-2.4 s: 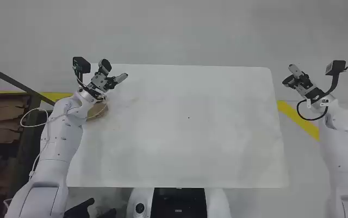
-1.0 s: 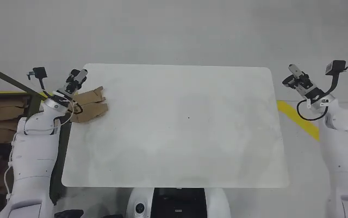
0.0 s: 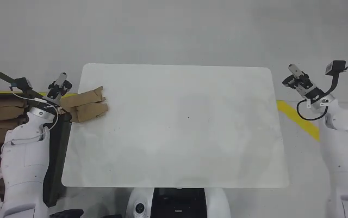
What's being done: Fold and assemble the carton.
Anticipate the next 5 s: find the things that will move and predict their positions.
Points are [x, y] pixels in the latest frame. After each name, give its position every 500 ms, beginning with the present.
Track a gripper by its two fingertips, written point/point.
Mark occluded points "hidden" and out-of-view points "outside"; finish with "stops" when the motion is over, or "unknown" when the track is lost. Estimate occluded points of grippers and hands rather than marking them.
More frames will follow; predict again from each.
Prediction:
brown cardboard carton: [83, 105] [83, 105] [83, 105] [83, 105] [82, 103] [76, 93] [81, 81] [123, 94] [152, 106] [171, 113] [183, 119]
robot's left gripper: [66, 81]/[64, 74] [35, 103]/[29, 88] [47, 118]/[43, 101] [63, 111]/[60, 96] [65, 101]/[64, 96] [50, 86]/[50, 86] [55, 66]/[55, 66] [111, 75]/[111, 75] [144, 84]/[144, 84] [168, 88]/[168, 88] [184, 94]/[184, 94]

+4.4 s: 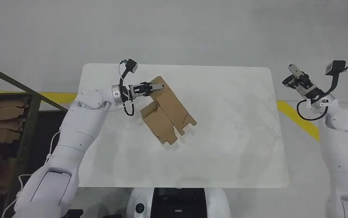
brown cardboard carton: [167, 112] [183, 119] [183, 119] [183, 119] [183, 119] [183, 120] [182, 123] [183, 127] [186, 130] [187, 133] [189, 135]
robot's left gripper: [164, 86]/[164, 86] [184, 94]/[184, 94] [184, 94]/[184, 94] [184, 94]/[184, 94] [184, 94]/[184, 94] [184, 94]/[184, 94] [185, 96]/[185, 96] [191, 102]/[191, 102] [197, 105]/[197, 105] [197, 105]/[197, 105] [200, 111]/[200, 111]
robot's right gripper: [292, 66]/[286, 75] [292, 66]/[286, 75] [292, 66]/[286, 75] [292, 66]/[286, 75] [292, 66]/[286, 75] [292, 66]/[286, 75] [273, 77]/[268, 85] [245, 101]/[236, 105] [237, 108]/[223, 114] [234, 108]/[221, 115] [208, 117]/[200, 122]

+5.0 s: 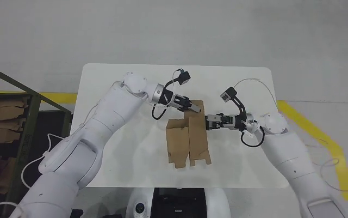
brown cardboard carton: [189, 135] [189, 135] [188, 135] [189, 133] [192, 127] [200, 110] [202, 102] [200, 102] [198, 104] [197, 110] [201, 106]
robot's left gripper: [200, 111]/[200, 111] [200, 111]/[201, 111] [201, 112]/[201, 112] [199, 105]/[204, 103] [184, 97]/[188, 91] [179, 101]/[180, 94] [183, 105]/[184, 97] [186, 101]/[187, 95] [187, 99]/[187, 99] [185, 105]/[185, 105] [186, 106]/[186, 106]
robot's right gripper: [208, 117]/[200, 122] [202, 119]/[198, 122] [199, 120]/[198, 121] [199, 121]/[198, 121] [206, 115]/[206, 115] [219, 99]/[219, 99] [218, 97]/[218, 97] [215, 99]/[215, 99] [218, 97]/[215, 100] [228, 101]/[216, 107] [216, 105]/[212, 109]

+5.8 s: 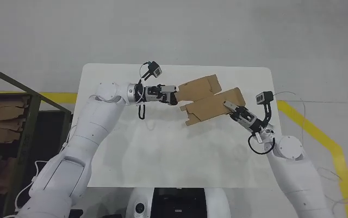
brown cardboard carton: [208, 100] [209, 100] [211, 101] [209, 102] [206, 102] [207, 101] [209, 100] [209, 100] [209, 100] [203, 102] [203, 110]
robot's left gripper: [178, 99]/[175, 88] [180, 99]/[175, 87] [183, 99]/[178, 87] [184, 98]/[180, 86] [184, 98]/[181, 85] [187, 96]/[187, 89] [187, 95]/[187, 92] [186, 93]/[186, 91] [186, 92]/[186, 92] [186, 93]/[186, 92] [189, 100]/[189, 100]
robot's right gripper: [224, 102]/[224, 102] [222, 106]/[222, 106] [224, 106]/[224, 106] [223, 106]/[223, 107] [221, 107]/[221, 107] [221, 106]/[221, 106] [223, 105]/[223, 105] [223, 105]/[223, 106] [223, 105]/[223, 105] [242, 102]/[236, 108] [249, 103]/[237, 105]

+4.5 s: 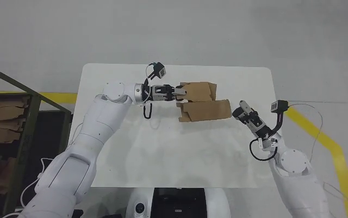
brown cardboard carton: [203, 102] [203, 110] [204, 118] [204, 119] [203, 119] [205, 119] [208, 119] stops
robot's left gripper: [186, 93]/[186, 92] [189, 100]/[189, 100] [192, 107]/[192, 107] [194, 108]/[194, 108] [194, 107]/[194, 107] [193, 108]/[193, 108] [193, 109]/[193, 109] [193, 108]/[193, 108] [189, 109]/[190, 102] [187, 109]/[187, 99] [189, 105]/[186, 95]
robot's right gripper: [242, 102]/[236, 108] [249, 103]/[237, 105] [241, 108]/[225, 106] [235, 109]/[218, 110] [229, 111]/[213, 114] [227, 105]/[212, 110] [217, 108]/[210, 112] [211, 111]/[210, 112] stops

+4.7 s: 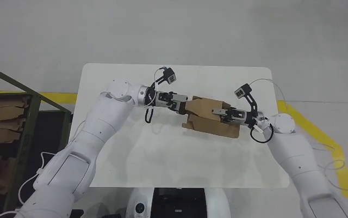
brown cardboard carton: [210, 117] [208, 119] [206, 119] [202, 121] [205, 119] [206, 119] [204, 121] [200, 126] [199, 128] [197, 129] [201, 124]
robot's left gripper: [187, 109]/[186, 98] [190, 103]/[187, 94] [197, 105]/[195, 96] [200, 107]/[201, 99] [200, 103]/[200, 95] [192, 102]/[191, 94] [191, 100]/[190, 93] [194, 103]/[194, 95] [192, 101]/[192, 93] [196, 103]/[195, 95] [191, 101]/[190, 92]
robot's right gripper: [212, 111]/[212, 111] [208, 113]/[208, 113] [204, 112]/[204, 113] [199, 113]/[199, 113] [201, 112]/[201, 112] [211, 108]/[211, 108] [204, 117]/[204, 117] [199, 120]/[199, 120] [199, 122]/[199, 122] [195, 124]/[195, 124] [203, 117]/[203, 117]

